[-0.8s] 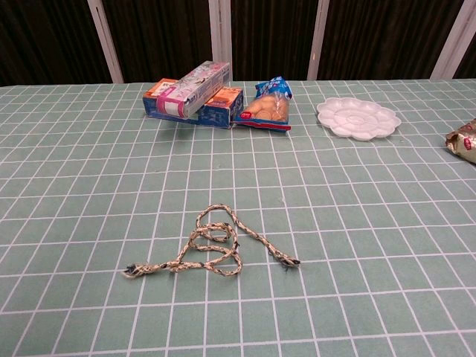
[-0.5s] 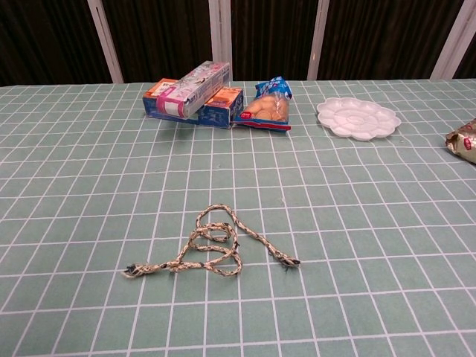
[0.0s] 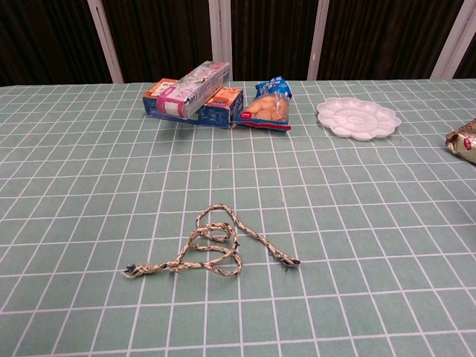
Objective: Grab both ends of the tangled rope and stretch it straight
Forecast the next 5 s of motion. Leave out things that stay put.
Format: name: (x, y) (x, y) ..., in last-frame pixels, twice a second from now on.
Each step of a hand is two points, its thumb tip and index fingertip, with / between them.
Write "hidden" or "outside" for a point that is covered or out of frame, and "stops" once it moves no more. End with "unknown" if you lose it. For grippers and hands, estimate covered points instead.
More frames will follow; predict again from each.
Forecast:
beige braided rope: (213, 245) (213, 245) (213, 245) (213, 245) (214, 245) (215, 245) (216, 244) (220, 242) (223, 241) stops
left robot hand: outside outside outside outside outside outside outside outside outside (75, 248)/(90, 217) (115, 265)/(126, 240)
right robot hand: outside outside (318, 266)/(302, 225) (290, 271)/(282, 239) (285, 266)/(283, 245) (287, 261)/(286, 245) (290, 254)/(292, 247) (304, 240)/(307, 233) (316, 229)/(320, 221) (325, 224)/(328, 217) (328, 221)/(332, 214)

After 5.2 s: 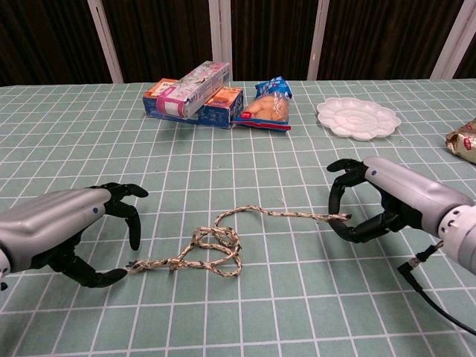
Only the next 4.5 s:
beige braided rope: (226, 240) (226, 240) (228, 240) (224, 237) (224, 221) (234, 196) (238, 164) (238, 180) (238, 206) (238, 228)
left robot hand: (126, 272)/(135, 248) (138, 271)/(144, 255) (143, 271)/(138, 264) (122, 238)/(115, 233) (97, 205)/(92, 198) outside outside outside outside outside
right robot hand: (329, 221)/(334, 213) (329, 221)/(334, 213) (335, 220)/(339, 213) (355, 205)/(359, 198) (379, 185)/(382, 178) outside outside outside outside outside

